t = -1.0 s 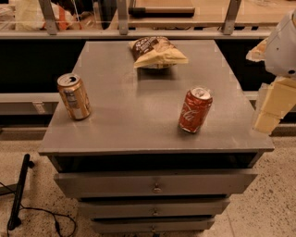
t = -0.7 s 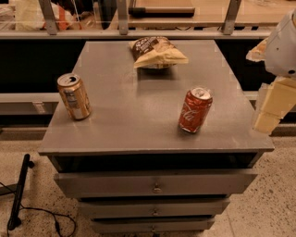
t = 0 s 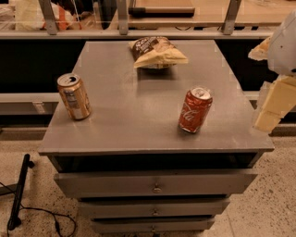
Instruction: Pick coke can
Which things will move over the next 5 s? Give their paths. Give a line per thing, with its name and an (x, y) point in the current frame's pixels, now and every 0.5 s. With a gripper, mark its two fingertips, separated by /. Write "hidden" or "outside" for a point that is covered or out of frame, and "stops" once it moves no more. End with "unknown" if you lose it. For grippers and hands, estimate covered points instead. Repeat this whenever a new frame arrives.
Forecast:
red coke can: (195, 110) (195, 110) (195, 110) (195, 110) (195, 110) (195, 110) (195, 110) (195, 110) (195, 110) (194, 108) (192, 104)
robot gripper: (257, 133)/(250, 56) (247, 145)/(250, 72) (235, 168)/(248, 106) (242, 160)/(262, 107) (241, 145)/(267, 99) (238, 143)/(264, 98) (225, 139)/(252, 98) (210, 135)/(237, 95) (197, 133)/(223, 90) (187, 128)/(211, 88) (179, 113)/(201, 85)

